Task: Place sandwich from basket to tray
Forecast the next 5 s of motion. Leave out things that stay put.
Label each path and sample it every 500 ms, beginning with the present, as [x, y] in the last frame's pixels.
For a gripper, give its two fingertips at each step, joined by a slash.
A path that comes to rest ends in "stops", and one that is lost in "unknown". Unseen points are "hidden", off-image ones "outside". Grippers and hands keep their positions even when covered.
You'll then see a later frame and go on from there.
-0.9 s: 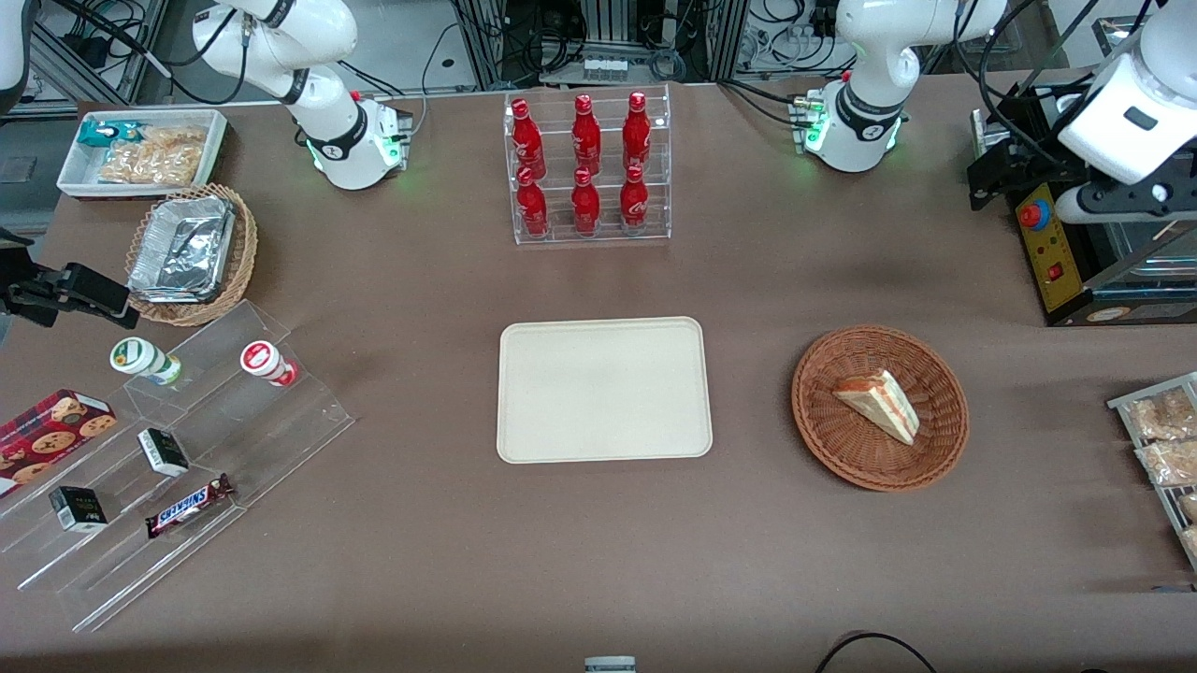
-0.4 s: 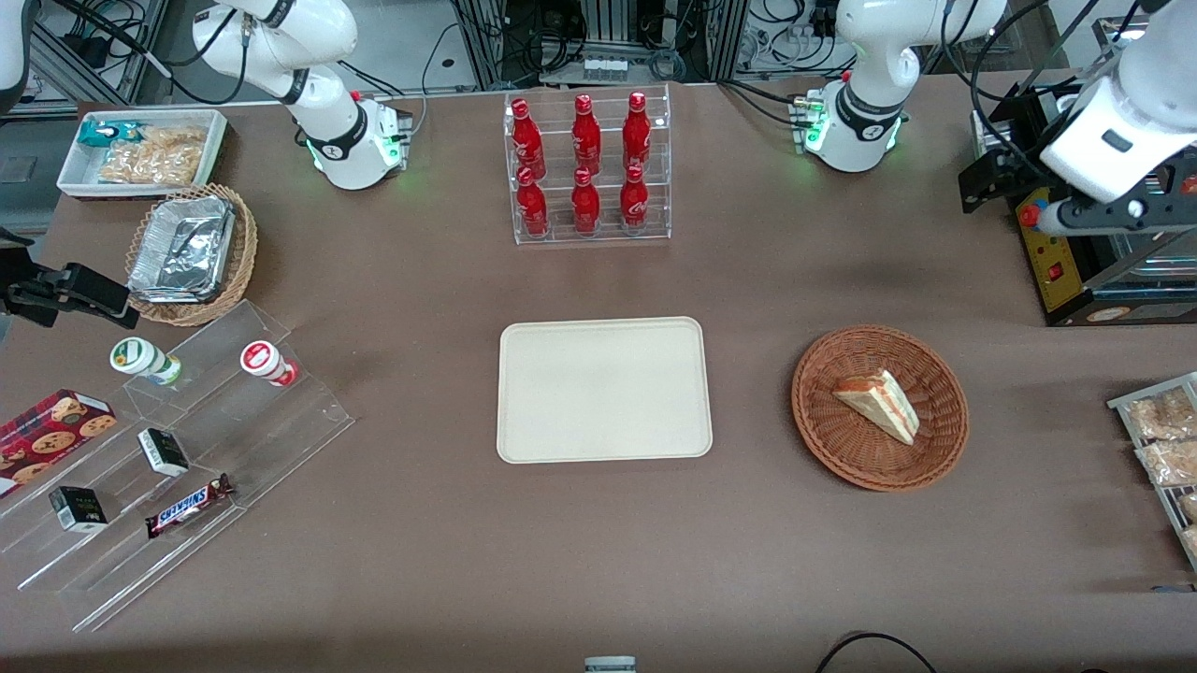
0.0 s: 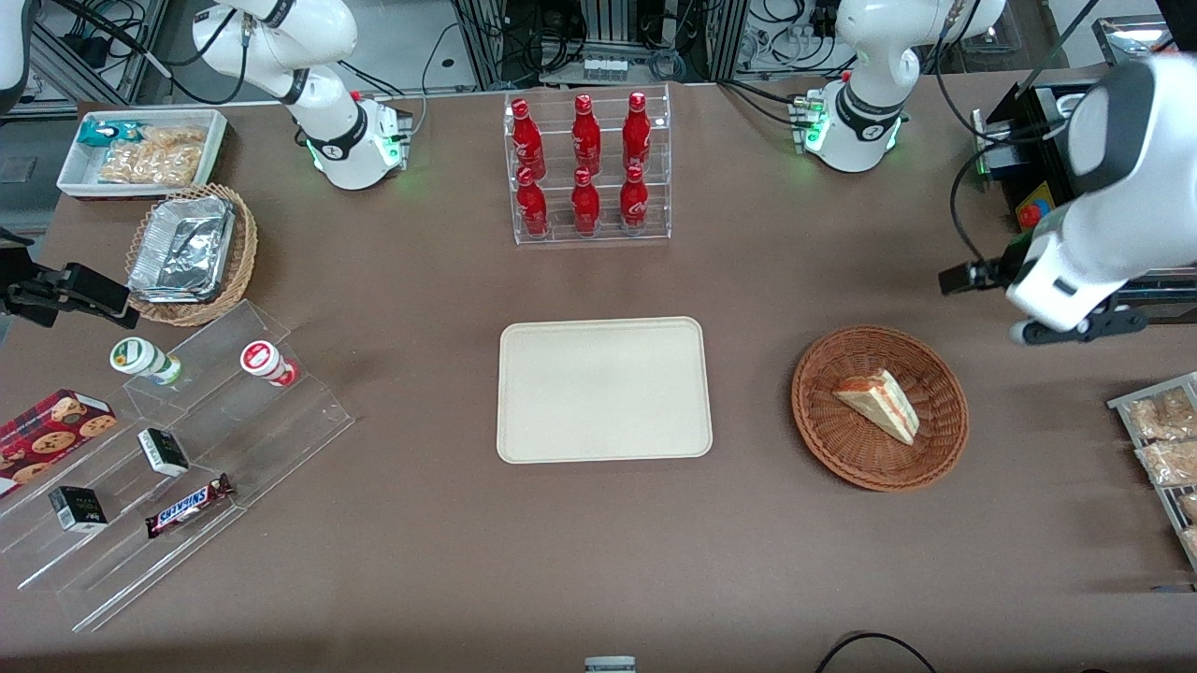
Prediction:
triangular sandwich: [881, 404] [881, 404] [881, 404] [881, 404] [881, 404] [879, 408] [835, 403] [754, 388] [673, 376] [633, 393] hidden
gripper: [946, 290]/[1011, 280] [919, 367]/[956, 327] [897, 401]/[925, 359] [881, 409]/[909, 368] [866, 416]/[892, 376] [863, 412]/[878, 386] [876, 389]/[883, 381] [790, 351]/[799, 348] [669, 332]/[678, 331] [628, 357]/[636, 356] [605, 378]/[634, 375]

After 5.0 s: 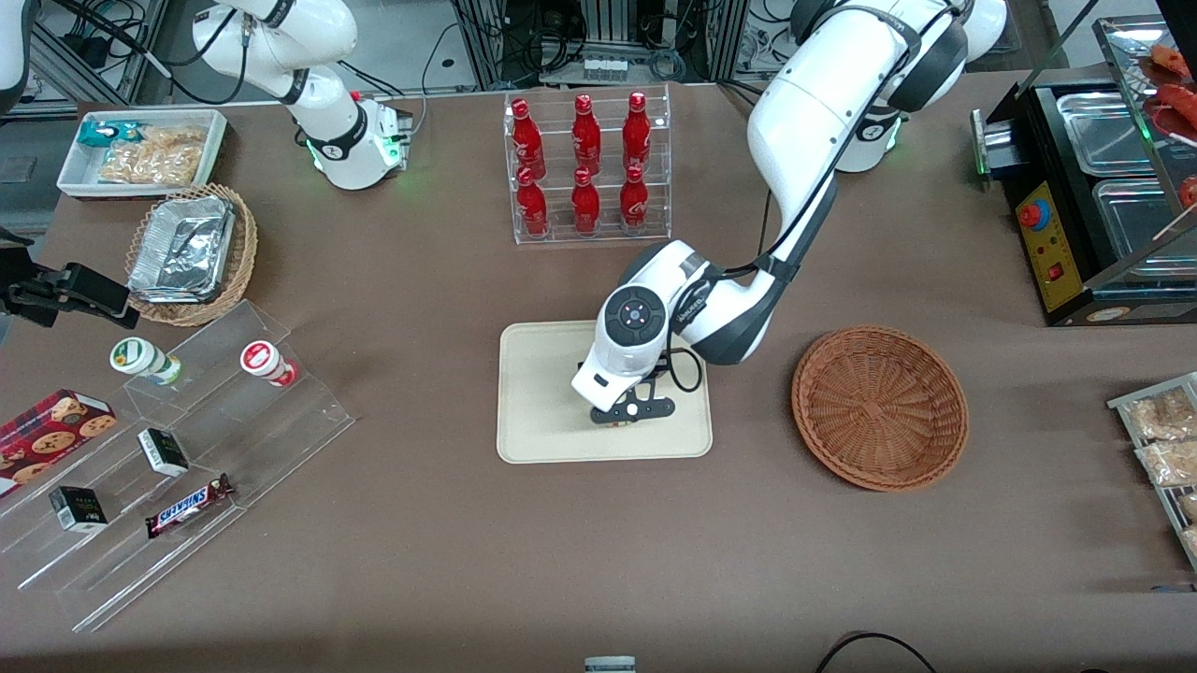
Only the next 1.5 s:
gripper: [604, 381]/[636, 377] [651, 386]/[710, 375] [824, 333]/[894, 325] [940, 245]/[1017, 234]

